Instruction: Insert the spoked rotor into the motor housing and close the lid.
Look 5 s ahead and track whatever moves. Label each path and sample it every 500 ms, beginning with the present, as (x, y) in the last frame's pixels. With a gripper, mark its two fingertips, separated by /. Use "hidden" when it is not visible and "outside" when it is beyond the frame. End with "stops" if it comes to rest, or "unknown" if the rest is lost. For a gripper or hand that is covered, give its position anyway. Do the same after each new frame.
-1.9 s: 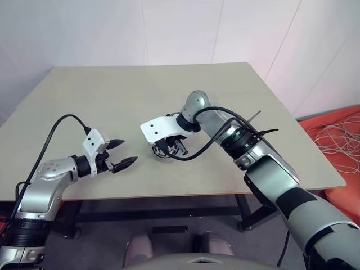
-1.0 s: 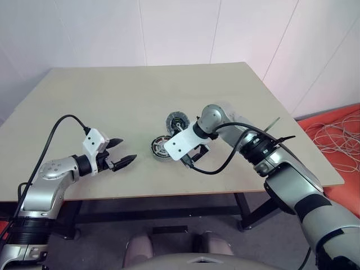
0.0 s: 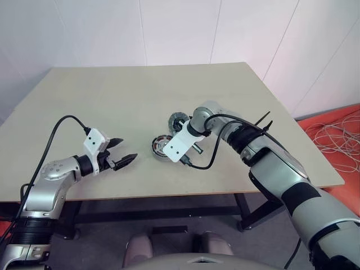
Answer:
round grey lid: (179, 123) hidden hidden hidden (188, 138) (189, 138) (188, 138) (187, 139) (182, 141) (170, 147) (162, 150)
left gripper: (137, 154)/(123, 140) (138, 153)/(124, 138) (141, 151)/(127, 137) (141, 151)/(127, 137) (143, 149)/(129, 136) (139, 152)/(125, 139) (135, 155)/(120, 142) (134, 154)/(120, 141) (134, 154)/(120, 141) (135, 155)/(121, 142) (135, 165)/(122, 152)
right gripper: (183, 138)/(179, 128) (172, 146)/(171, 139) (170, 154)/(168, 146) (164, 146)/(163, 135) (146, 102)/(147, 73) (194, 104)/(200, 90) (217, 141)/(218, 139) (201, 137)/(202, 135) (185, 135)/(187, 133) (170, 140)/(171, 137) (161, 143)/(163, 140)

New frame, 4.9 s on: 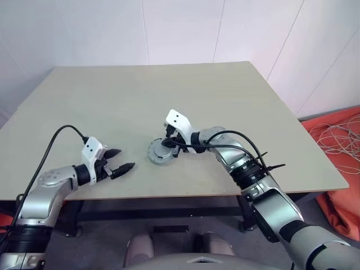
left gripper: (135, 163)/(121, 150) (135, 171)/(122, 158) (137, 170)/(125, 155) (137, 168)/(126, 150) (137, 167)/(126, 150) (137, 167)/(127, 150) (138, 168)/(127, 150) (139, 171)/(127, 153) (138, 175)/(128, 158) (139, 175)/(128, 158) (139, 172)/(129, 155)
right gripper: (161, 143)/(163, 141) (161, 141)/(163, 137) (160, 153)/(165, 136) stops

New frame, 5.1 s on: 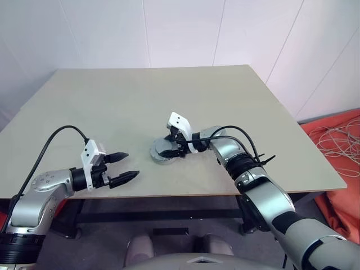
round metal motor housing: (164, 152) (164, 152) (164, 152) (165, 152) (165, 152) (166, 152) (167, 151) (168, 151) (167, 151) (166, 150) (165, 144)
round grey lid: (164, 150) (164, 150) (164, 149) (165, 149) (165, 149) (166, 149) (167, 149) (168, 148) (167, 148) (166, 147) (165, 142)
left gripper: (139, 172)/(129, 154) (137, 155)/(130, 146) (142, 146)/(139, 142) (150, 144)/(147, 141) (157, 142)/(156, 141) (160, 141)/(158, 141) (161, 141)/(159, 141) (162, 141)/(160, 141) (161, 140)/(159, 140) (159, 140)/(157, 140) (152, 138)/(151, 143)
right gripper: (159, 154)/(164, 138) (159, 154)/(164, 138) (158, 155)/(164, 138) (158, 156)/(164, 138) (157, 157)/(164, 138) (164, 154)/(171, 144) (171, 149)/(178, 152) (174, 146)/(183, 158) (175, 147)/(181, 156) (175, 148)/(179, 155) (175, 143)/(178, 149)

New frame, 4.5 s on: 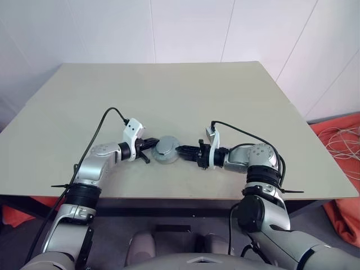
round metal motor housing: (166, 150) (165, 144) (164, 139) (163, 133) (156, 132) (155, 130) (155, 134) (132, 128) (103, 120) (99, 124) (99, 129)
round grey lid: (166, 147) (165, 142) (164, 136) (163, 130) (156, 129) (155, 128) (155, 132) (132, 126) (102, 119) (98, 122) (98, 127)
left gripper: (159, 140)/(157, 140) (152, 138)/(151, 143) (144, 135)/(145, 146) (139, 132)/(142, 147) (152, 123)/(154, 142) (154, 125)/(153, 141) (155, 129)/(153, 144) (132, 124)/(132, 137) (102, 115)/(105, 126) (95, 117)/(99, 128) (92, 120)/(99, 132)
right gripper: (175, 148)/(179, 155) (175, 143)/(178, 149) (175, 137)/(178, 144) (174, 132)/(177, 139) (168, 131)/(171, 138) (168, 130)/(171, 137) (165, 133)/(169, 142) (167, 136)/(175, 147) (171, 142)/(182, 151) stops

